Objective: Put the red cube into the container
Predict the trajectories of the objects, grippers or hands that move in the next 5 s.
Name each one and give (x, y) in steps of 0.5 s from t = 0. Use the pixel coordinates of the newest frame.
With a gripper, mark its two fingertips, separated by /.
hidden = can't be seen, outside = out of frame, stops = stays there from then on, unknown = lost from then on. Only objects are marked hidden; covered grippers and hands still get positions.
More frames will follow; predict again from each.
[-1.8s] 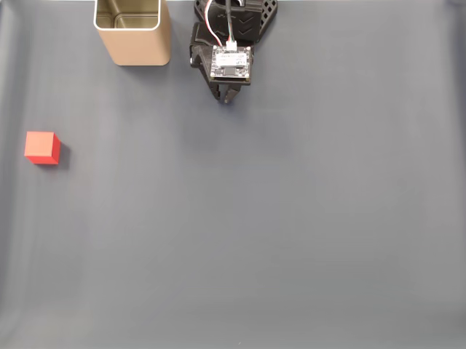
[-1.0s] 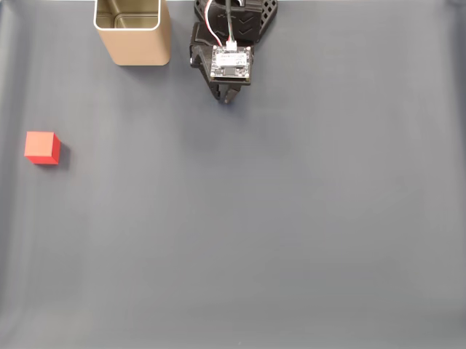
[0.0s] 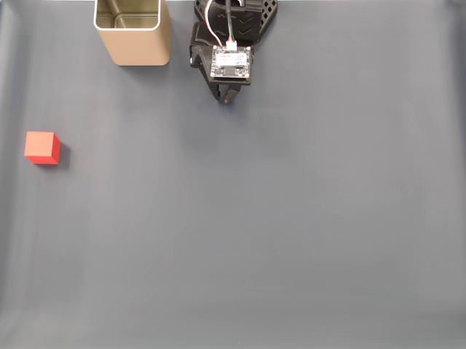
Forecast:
gripper: (221, 90)/(221, 90) (221, 90)/(221, 90) (221, 90)/(221, 90) (221, 90)/(221, 90) (221, 90)/(221, 90) (221, 90)/(221, 90) (221, 90)/(221, 90) (221, 90)/(221, 90) (221, 90)/(222, 90) (217, 114)/(217, 114) (199, 117)/(199, 117)

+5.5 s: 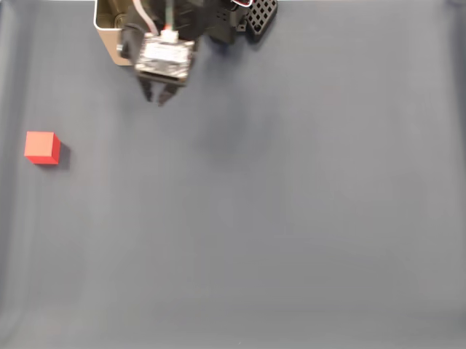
red cube: (42, 148) (42, 148) (42, 148) (42, 148) (42, 148) (42, 148) (42, 148) (39, 146) (42, 149) (55, 129) (72, 77)
gripper: (149, 97)/(149, 97) (74, 100)/(74, 100) (24, 130)/(47, 141) (18, 132)/(67, 153) (15, 137)/(66, 157) (18, 144)/(68, 165) (19, 147)/(62, 163) (28, 148)/(49, 154) (32, 150)/(49, 156) (46, 143)/(62, 151) (66, 68)/(83, 80)

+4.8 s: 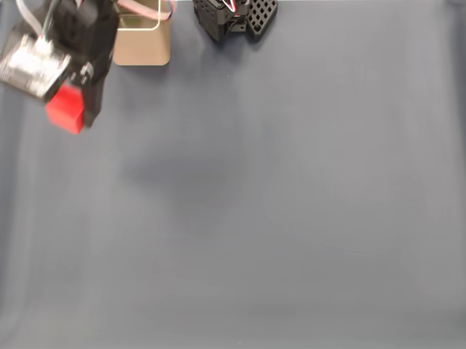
red cube: (66, 108) (80, 30) (102, 1) (117, 1) (121, 3) (128, 10) (134, 17) stops
gripper: (62, 103)/(80, 113) (82, 22)/(96, 36) outside/(112, 6) outside/(126, 6) outside/(128, 9) outside/(127, 14) outside/(125, 26) outside/(124, 24) (140, 63)/(140, 63) (203, 100)/(203, 100) (212, 106)/(212, 106)

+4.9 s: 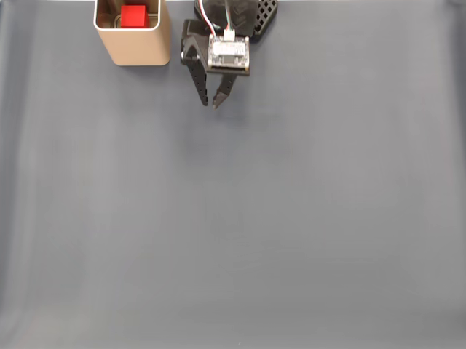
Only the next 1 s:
gripper: (210, 105)/(210, 105) (221, 105)/(221, 105) (223, 94)/(223, 94)

